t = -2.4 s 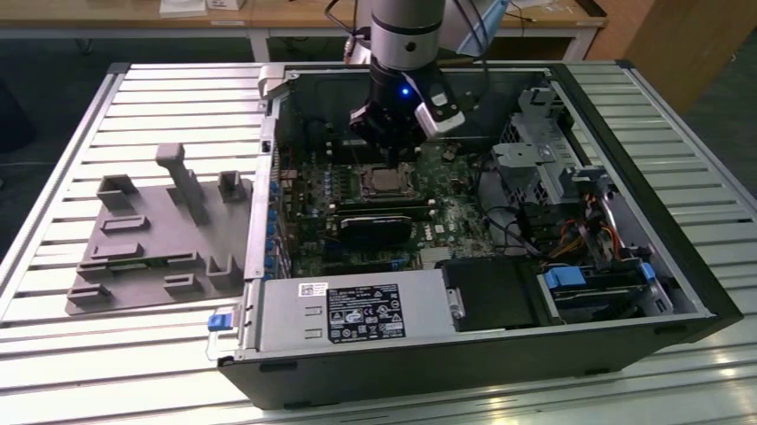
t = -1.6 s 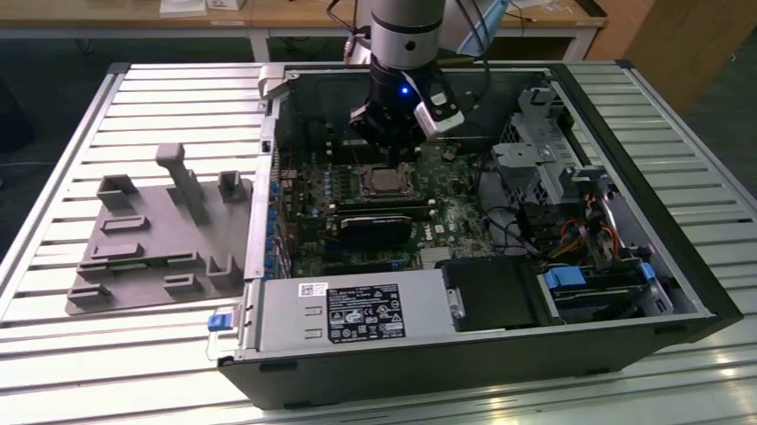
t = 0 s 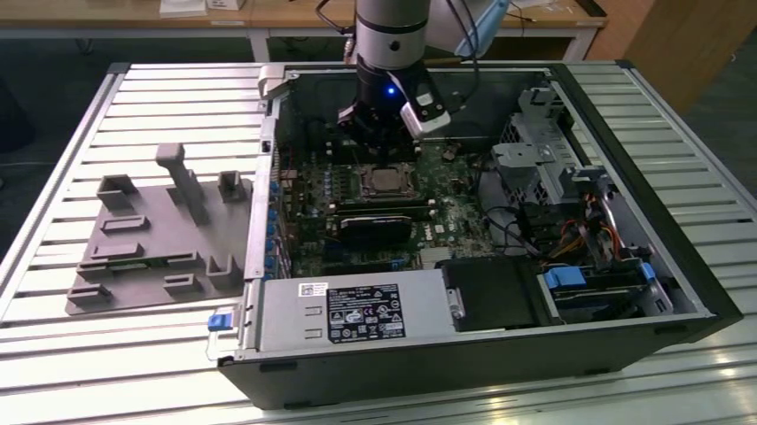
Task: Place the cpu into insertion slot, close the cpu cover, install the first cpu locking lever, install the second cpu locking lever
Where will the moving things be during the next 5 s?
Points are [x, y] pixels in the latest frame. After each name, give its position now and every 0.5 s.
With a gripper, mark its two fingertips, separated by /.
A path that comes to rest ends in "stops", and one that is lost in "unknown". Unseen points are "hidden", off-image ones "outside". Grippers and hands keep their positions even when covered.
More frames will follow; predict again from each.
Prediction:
gripper: [383, 168]/[383, 168] [376, 169]/[376, 169] [366, 169]/[366, 169] [360, 170]/[359, 170] [358, 169]/[358, 169] [358, 166]/[358, 166] [358, 162]/[358, 162] [358, 161]/[358, 161] [351, 161]/[351, 161] [346, 161]/[345, 161] [343, 153]/[343, 153]

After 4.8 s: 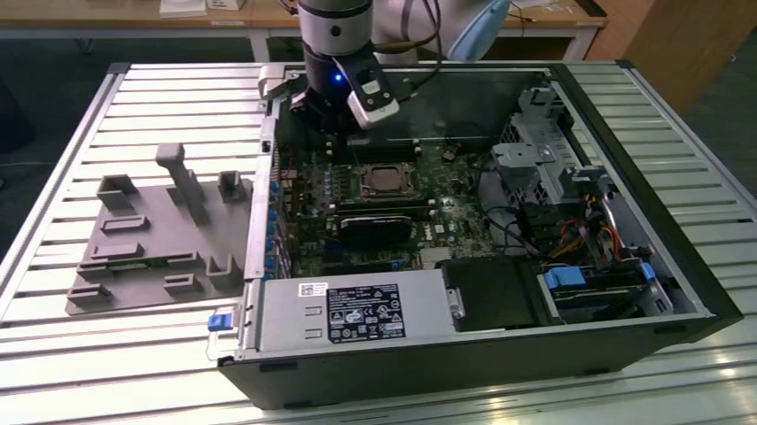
metal cpu locking lever: [356, 156] [356, 156] [356, 156] [356, 156] [356, 156] [356, 156] [362, 156] [367, 156] [373, 157] [379, 157] [380, 157]
gripper: [344, 156]/[344, 156] [342, 148]/[342, 148] [340, 142]/[340, 142] [339, 140]/[339, 140] [340, 141]/[340, 141] [344, 142]/[344, 142] [351, 142]/[351, 142] [360, 141]/[360, 141] [365, 141]/[365, 141] stops

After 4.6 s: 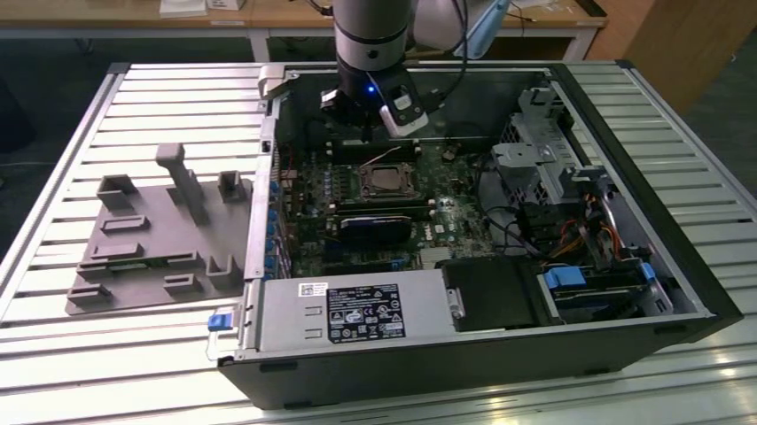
gripper: [366, 141]/[366, 141] [372, 142]/[372, 142] [373, 143]/[373, 144] [375, 145]/[374, 145] [375, 145]/[375, 145] [376, 148]/[376, 148] [380, 150]/[379, 150] [382, 153]/[382, 153] stops

